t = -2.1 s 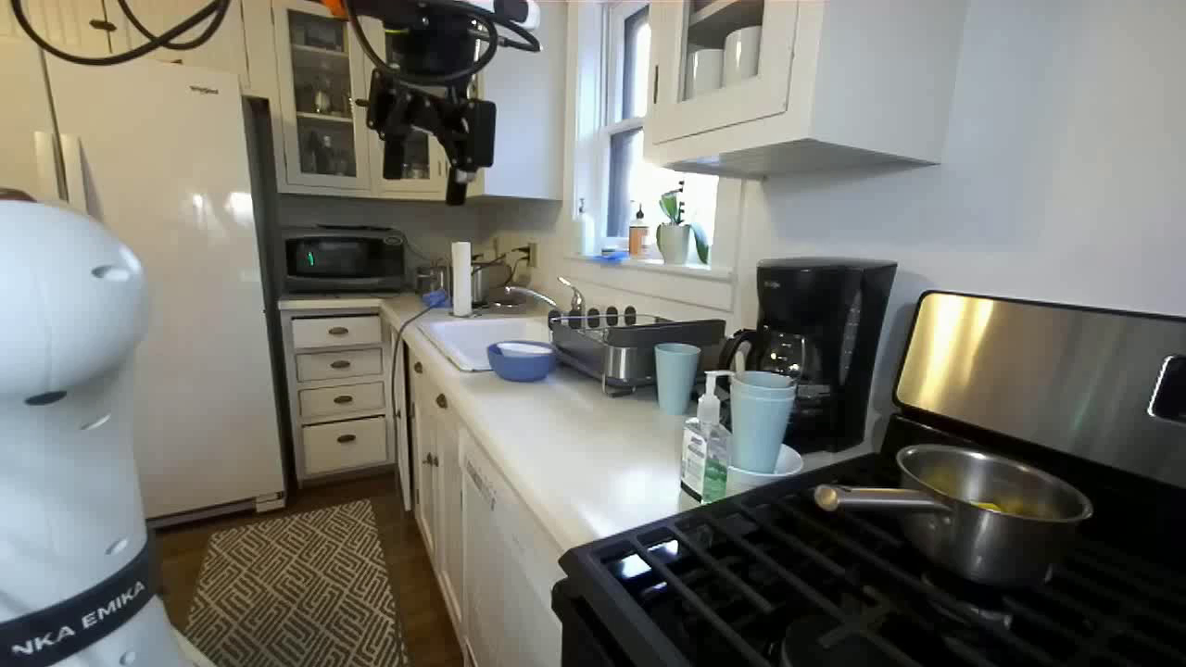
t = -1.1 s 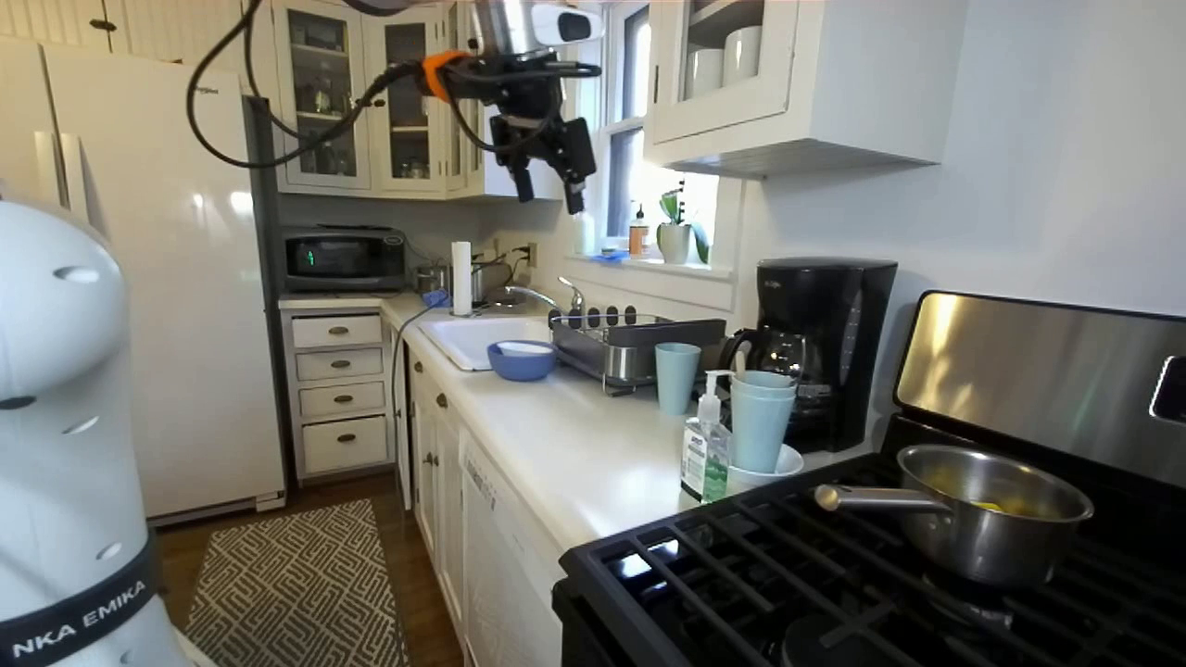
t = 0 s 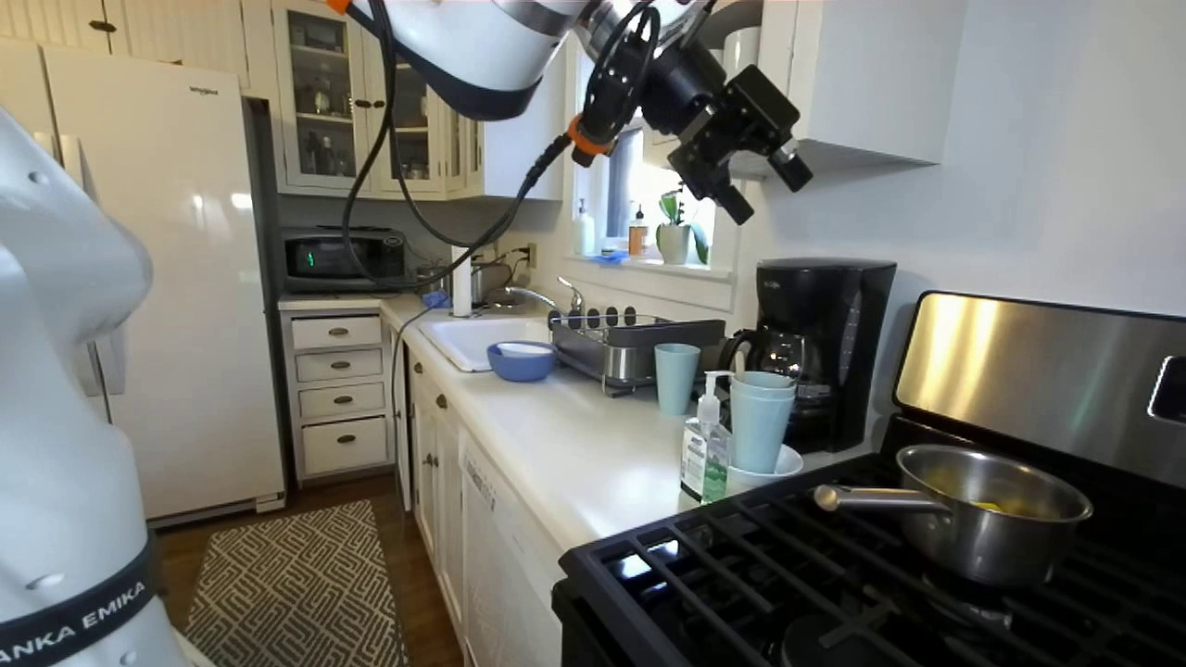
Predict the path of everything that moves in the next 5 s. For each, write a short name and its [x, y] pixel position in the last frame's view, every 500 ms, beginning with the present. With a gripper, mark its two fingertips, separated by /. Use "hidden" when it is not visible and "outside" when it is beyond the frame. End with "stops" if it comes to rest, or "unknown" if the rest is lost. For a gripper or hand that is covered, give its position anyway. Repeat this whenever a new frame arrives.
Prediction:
gripper: [803, 185]/[750, 217] [910, 230]/[861, 272] [907, 235]/[859, 275] [861, 264]/[833, 292] [1014, 280]/[988, 301] outside outside outside outside outside outside

